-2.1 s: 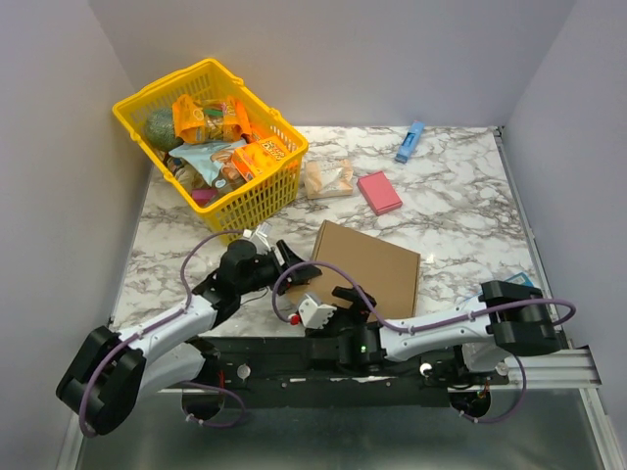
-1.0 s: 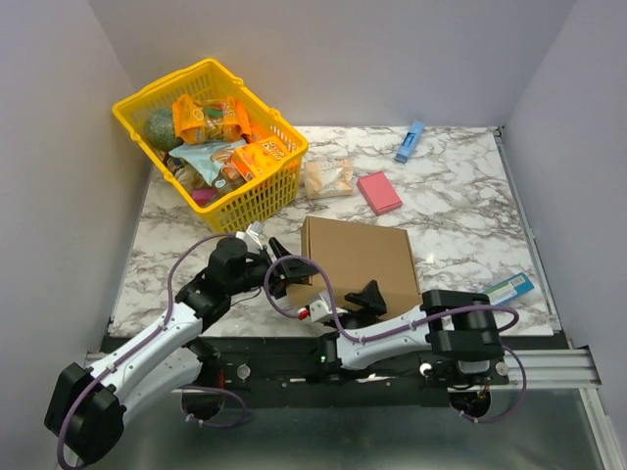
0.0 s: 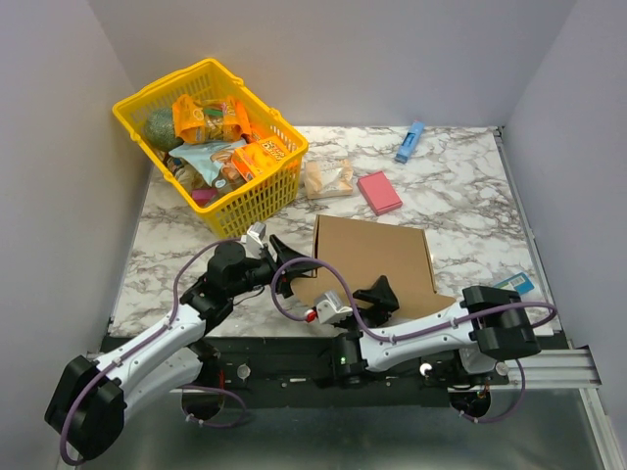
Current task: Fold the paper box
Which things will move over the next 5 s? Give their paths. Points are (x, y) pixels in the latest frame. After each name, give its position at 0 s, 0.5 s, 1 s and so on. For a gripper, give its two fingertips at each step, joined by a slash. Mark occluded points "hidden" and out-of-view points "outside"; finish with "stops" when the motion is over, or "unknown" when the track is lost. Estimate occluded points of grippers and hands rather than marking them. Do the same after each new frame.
brown cardboard box: (373, 266) (373, 271) (374, 274) (378, 272) (378, 271) (377, 270) (378, 271) (378, 273) (385, 285) stops
robot's left gripper: (316, 276)/(320, 262) (317, 273)/(323, 258) (308, 268)/(317, 254) (284, 242)/(304, 249) (300, 233)/(315, 262) (309, 228)/(320, 269) (335, 235)/(340, 276) (350, 249)/(352, 265) (348, 258)/(348, 258) (337, 268)/(337, 268) (328, 274)/(328, 274)
robot's right gripper: (360, 290)/(382, 275) (359, 294)/(381, 279) (364, 291)/(378, 283) (371, 287)/(388, 278) (374, 286)/(391, 277) (376, 284)/(393, 276) (375, 284)/(392, 276) (374, 285)/(391, 276) (367, 290)/(395, 275) (361, 289)/(396, 269) (352, 263)/(394, 246)

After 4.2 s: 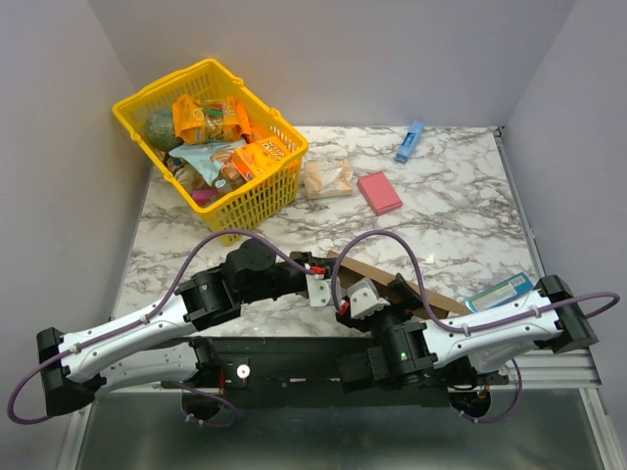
brown cardboard box: (391, 292) (387, 288) (384, 285) (379, 280) (372, 273) (364, 267) (360, 262) (358, 262) (357, 261) (355, 258) (354, 256)
robot's left gripper: (342, 264)/(342, 264) (333, 273)/(333, 273) (327, 272)/(327, 272) (314, 250)/(314, 250) (304, 240)/(304, 240) (303, 238)/(303, 238) (303, 237)/(303, 237) (302, 238)/(302, 238) stops
robot's right gripper: (363, 291)/(398, 272) (357, 285)/(395, 265) (363, 219)/(403, 213) (395, 200)/(423, 197) (407, 240)/(431, 231) (416, 246)/(440, 232) (412, 240)/(432, 227) (416, 238)/(428, 231) (422, 241)/(432, 235) (415, 239)/(417, 239) (414, 237)/(414, 237)

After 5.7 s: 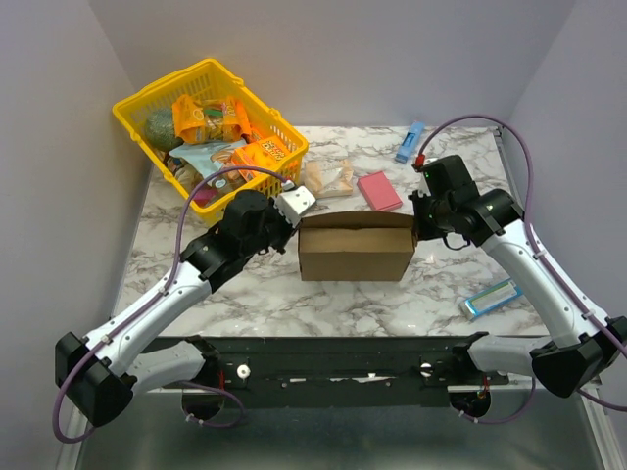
robot's left gripper: (301, 225)/(301, 225) (297, 223)/(312, 237) (280, 218)/(306, 240) (268, 221)/(294, 242) (276, 235)/(277, 236) (287, 229)/(287, 229) (292, 224)/(292, 224) stops

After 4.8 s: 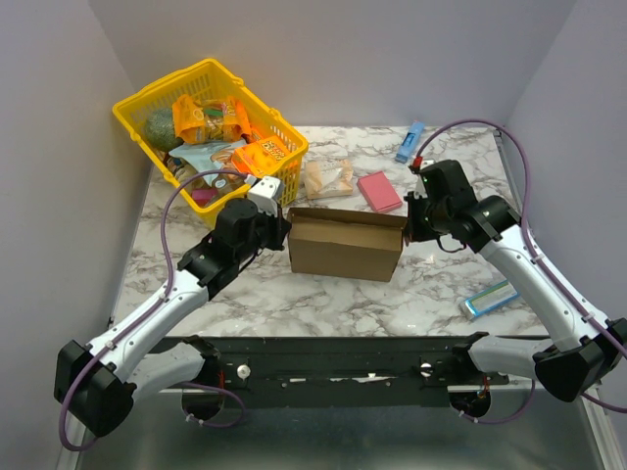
brown cardboard box: (346, 244) (344, 240) (343, 239) (343, 240) (343, 242) (350, 247) (353, 249) (353, 251) stops
robot's left gripper: (292, 226)/(292, 226) (291, 226)/(291, 226) (290, 228)/(290, 228) (291, 228)/(291, 228) (291, 228)/(291, 228) (300, 228)/(300, 228) (301, 228)/(301, 228) (300, 229)/(307, 232) (291, 234)/(316, 249) (299, 213)/(314, 218) (302, 225)/(307, 226)
robot's right gripper: (404, 233)/(404, 233) (399, 225)/(399, 225) (396, 223)/(396, 223) (397, 224)/(397, 224) (396, 230)/(396, 230) (391, 241)/(417, 239) (388, 217)/(408, 217) (388, 227)/(405, 232) (389, 228)/(405, 235) stops

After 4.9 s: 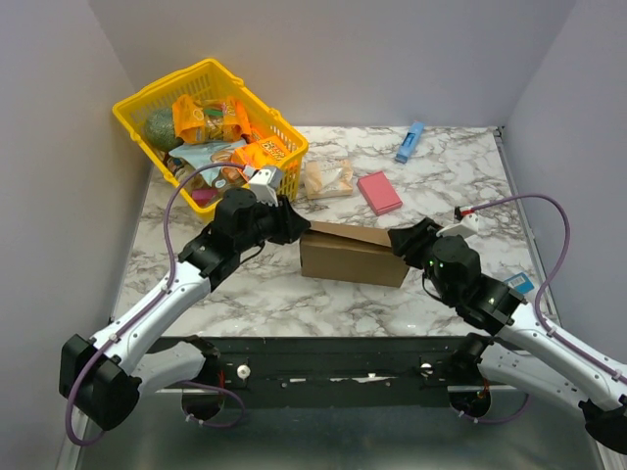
robot's left gripper: (303, 221)/(309, 222) (300, 233)/(303, 234) (301, 234)/(302, 234) (300, 233)/(301, 233) (300, 235)/(301, 235) stops
robot's right gripper: (392, 230)/(407, 237) (390, 231)/(407, 238) (388, 233)/(415, 238) (402, 242)/(427, 244) (405, 248)/(413, 250) (405, 247)/(411, 249) (405, 247)/(427, 252) (408, 249)/(421, 253) (410, 250)/(421, 254) (414, 252)/(418, 253) (412, 250)/(412, 250)

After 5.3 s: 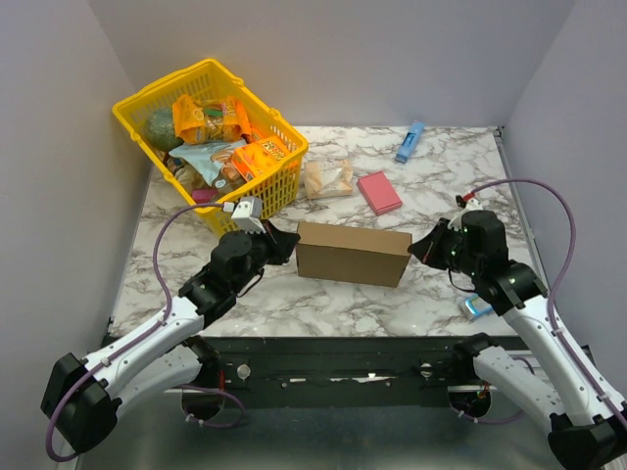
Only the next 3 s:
brown cardboard box: (353, 254) (353, 257) (354, 266) (349, 274) (349, 274) (374, 254) (382, 247)
robot's left gripper: (297, 239)/(298, 239) (295, 248)/(298, 248) (290, 265)/(305, 265) (277, 295)/(298, 296) (308, 305)/(324, 308) (360, 283)/(376, 286) (326, 264)/(349, 268)
robot's right gripper: (410, 251)/(410, 251) (409, 257)/(412, 258) (405, 281)/(420, 284) (400, 290)/(419, 295) (390, 274)/(409, 280) (394, 255)/(414, 261) (388, 246)/(416, 251)

